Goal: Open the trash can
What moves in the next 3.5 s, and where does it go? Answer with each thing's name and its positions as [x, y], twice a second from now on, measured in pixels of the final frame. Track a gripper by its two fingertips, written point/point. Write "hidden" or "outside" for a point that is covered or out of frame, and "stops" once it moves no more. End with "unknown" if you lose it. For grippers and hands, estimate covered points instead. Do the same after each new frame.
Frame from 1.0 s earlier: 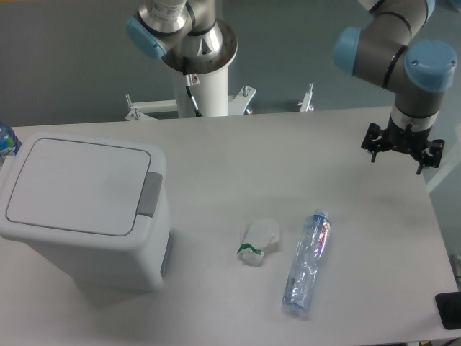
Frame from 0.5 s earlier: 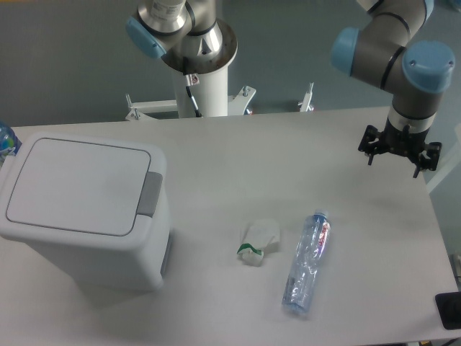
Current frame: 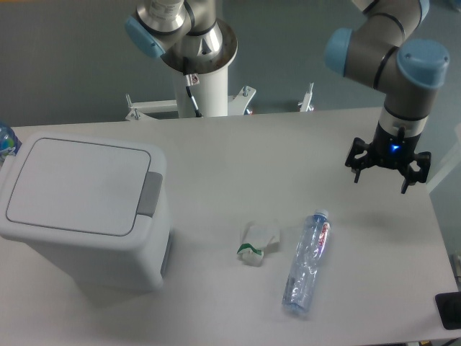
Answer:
white trash can lid: [79, 186] [79, 186] [79, 186] [79, 186] [79, 186] [66, 179] [39, 163] [17, 150]
gripper: [404, 188]/[361, 178] [367, 212]/[319, 209] [294, 210]/[240, 201] [216, 202]/[165, 186] [206, 206]/[155, 190] [207, 211]/[156, 194] [208, 212]/[157, 196] [212, 209]/[159, 193]

